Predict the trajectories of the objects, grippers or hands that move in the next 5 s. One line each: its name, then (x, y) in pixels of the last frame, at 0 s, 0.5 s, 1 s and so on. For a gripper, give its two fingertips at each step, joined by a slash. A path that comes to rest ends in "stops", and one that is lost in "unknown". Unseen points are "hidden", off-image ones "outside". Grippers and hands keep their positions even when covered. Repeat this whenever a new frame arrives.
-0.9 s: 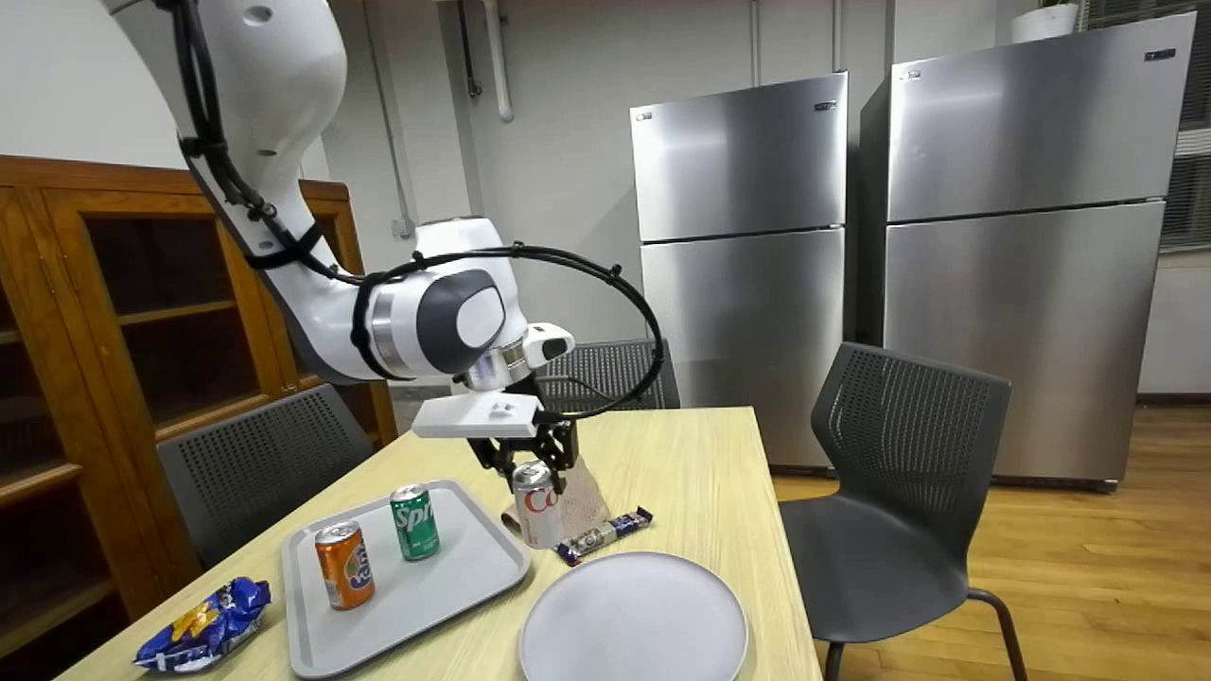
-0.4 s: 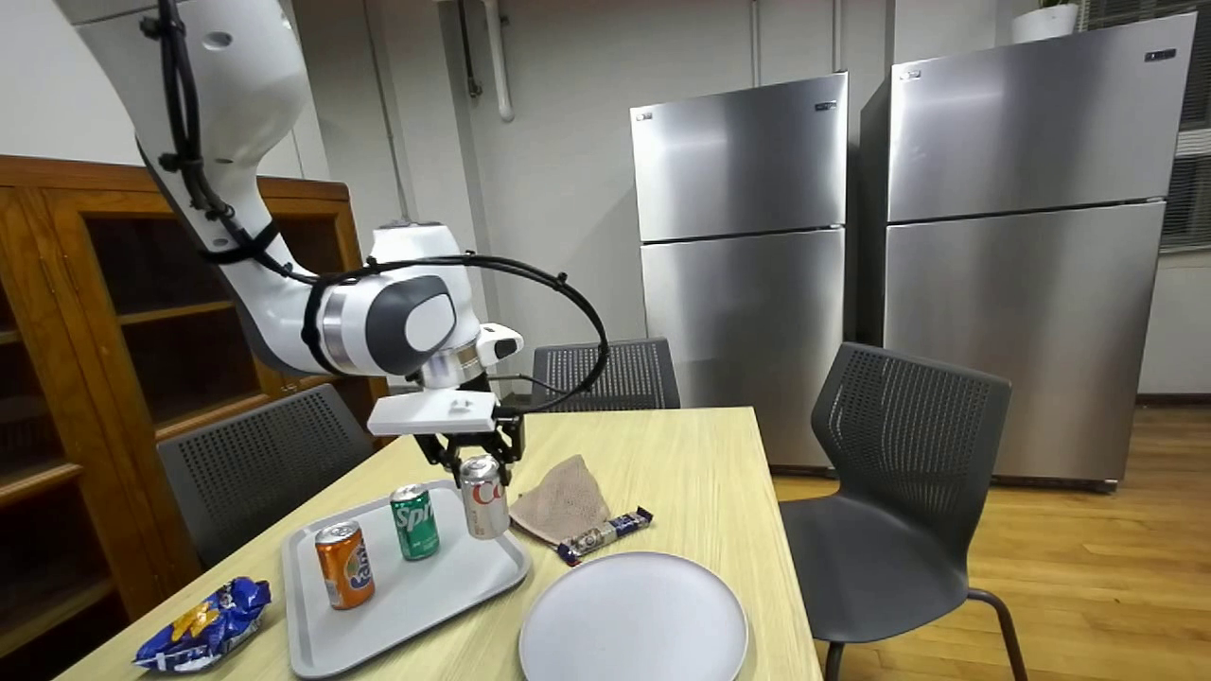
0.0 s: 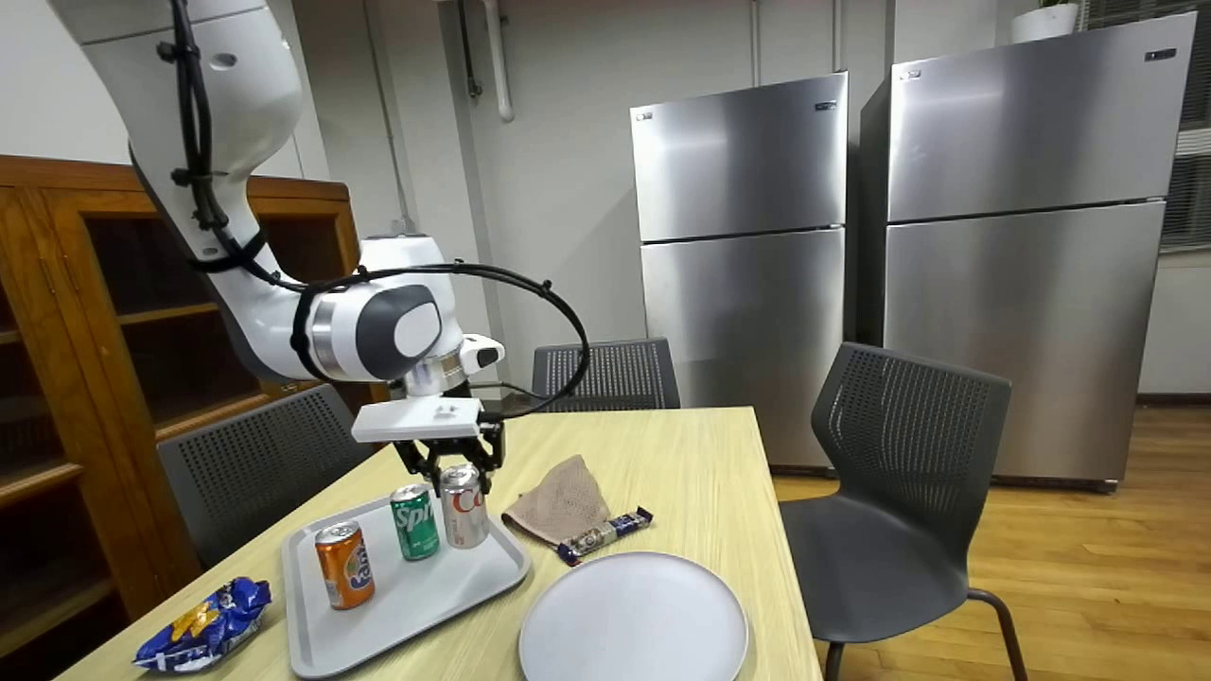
silver Diet Coke can: (464, 507) (449, 523) (441, 533) (441, 542) (443, 549) stops
gripper: (485, 489)/(444, 494) (472, 506)/(429, 514) (464, 512)/(421, 523) (464, 519)/(421, 531) (464, 523)/(421, 536) (465, 526)/(423, 539) (463, 528)/(421, 540) (469, 513)/(407, 531) (470, 471)/(410, 489) (462, 451)/(402, 463) (458, 426)/(395, 435)

